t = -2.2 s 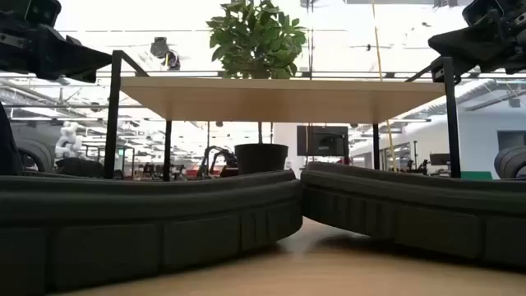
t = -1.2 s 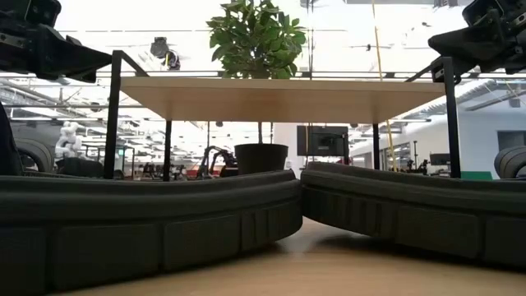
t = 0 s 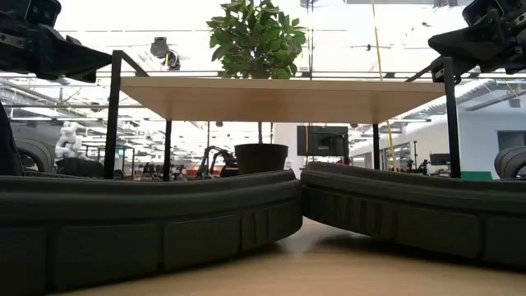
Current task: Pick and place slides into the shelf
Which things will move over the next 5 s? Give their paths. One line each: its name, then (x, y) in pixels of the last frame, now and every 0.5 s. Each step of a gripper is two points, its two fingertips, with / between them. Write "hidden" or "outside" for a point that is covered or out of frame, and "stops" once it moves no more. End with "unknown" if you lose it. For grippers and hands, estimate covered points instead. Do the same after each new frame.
robot's left gripper: (110, 59)/(108, 58) (110, 59)/(108, 58) (110, 59)/(108, 58) (110, 59)/(108, 58) (112, 40)/(110, 38) (125, 55)/(123, 54) (126, 57)/(125, 56) (127, 53)/(125, 51) (126, 63)/(124, 61) (126, 64)/(124, 63) (125, 67)/(124, 66)
robot's right gripper: (432, 43)/(432, 43) (432, 43)/(432, 43) (432, 43)/(432, 43) (432, 42)/(432, 42) (432, 42)/(432, 42) (434, 9)/(433, 11) outside/(441, 1) (473, 24)/(470, 27) outside/(515, 81) outside outside

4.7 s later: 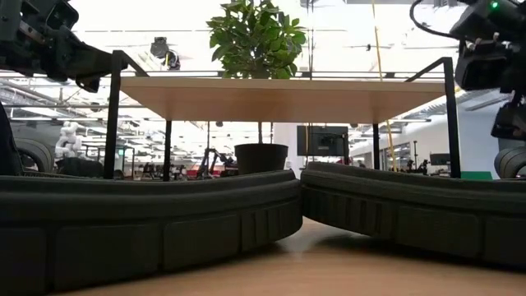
black slide sandal: (512, 167) (512, 167) (512, 167) (511, 165) (508, 153) (512, 108) (499, 44) hidden hidden (375, 13) (355, 28)
robot's left gripper: (126, 64)/(124, 63) (125, 68)/(124, 67) (125, 68)/(124, 67) (125, 68)/(124, 67) (125, 68)/(124, 67) (125, 68)/(124, 66) (125, 66)/(124, 65) (125, 67)/(124, 65) (125, 71)/(123, 70) (128, 75)/(127, 74) (126, 84)/(125, 83)
robot's right gripper: outside outside outside outside outside outside outside outside outside outside (374, 10)/(374, 10)

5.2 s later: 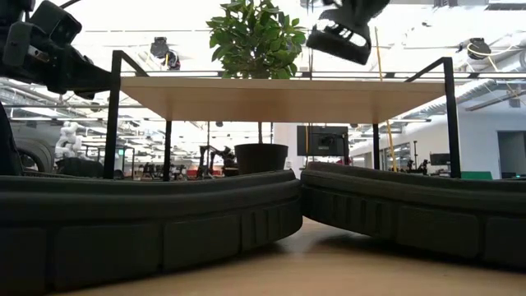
black slide sandal: (341, 38) (358, 56) (363, 62) (367, 69) (364, 70) (361, 72) (359, 73) stops
robot's right gripper: (360, 22)/(360, 22) (374, 38)/(374, 38) (382, 54)/(382, 54) (372, 71)/(370, 74) (371, 75)/(361, 87) (371, 65)/(356, 80) (370, 73)/(355, 83) (370, 49)/(356, 59) (355, 7)/(354, 8) (369, 24)/(369, 24) outside

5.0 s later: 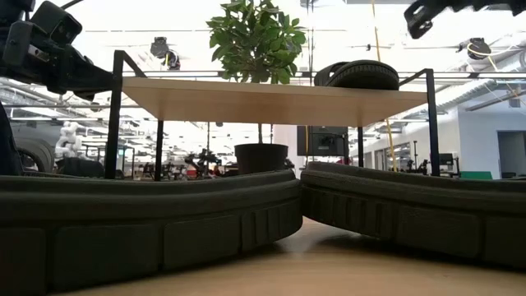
robot's left gripper: (126, 84)/(125, 84) (126, 84)/(125, 84) (126, 84)/(125, 83) (124, 77)/(123, 76) outside (62, 59)/(61, 55) (13, 85)/(11, 81) outside outside (1, 176)/outside outside

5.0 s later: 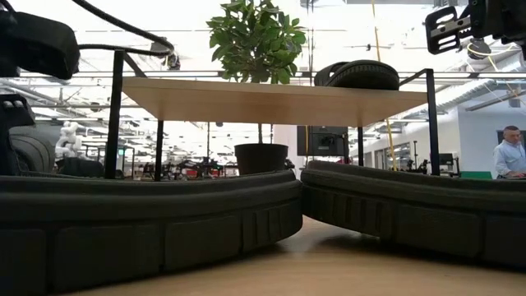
black slide sandal: (27, 157) (21, 153) (23, 117) (35, 46) hidden hidden (209, 16) (210, 36) (210, 49) (210, 63) (210, 65)
robot's left gripper: outside outside outside outside outside outside (190, 2)/(190, 2) (196, 26)/(196, 26) (202, 56)/(201, 54) (207, 74)/(202, 64) (208, 51)/(194, 37)

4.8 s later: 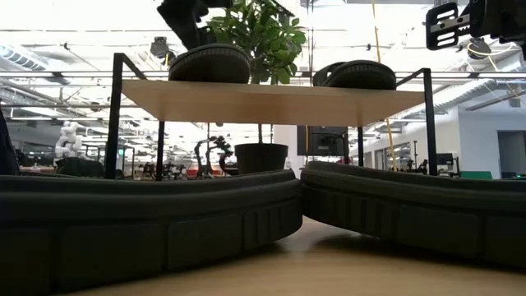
black slide sandal: (210, 65) (210, 65) (210, 65) (210, 65) (210, 65) (207, 63) (203, 61) (208, 49) (238, 41) (259, 45) (272, 56)
robot's left gripper: (209, 69)/(197, 56) (211, 19)/(201, 0) outside (222, 39)/(224, 46) (206, 49)/(207, 61) (207, 55)/(207, 67) (209, 73)/(208, 75) (216, 52)/(216, 52) (245, 34)/(245, 34) (273, 36)/(273, 36) (268, 59)/(268, 59)

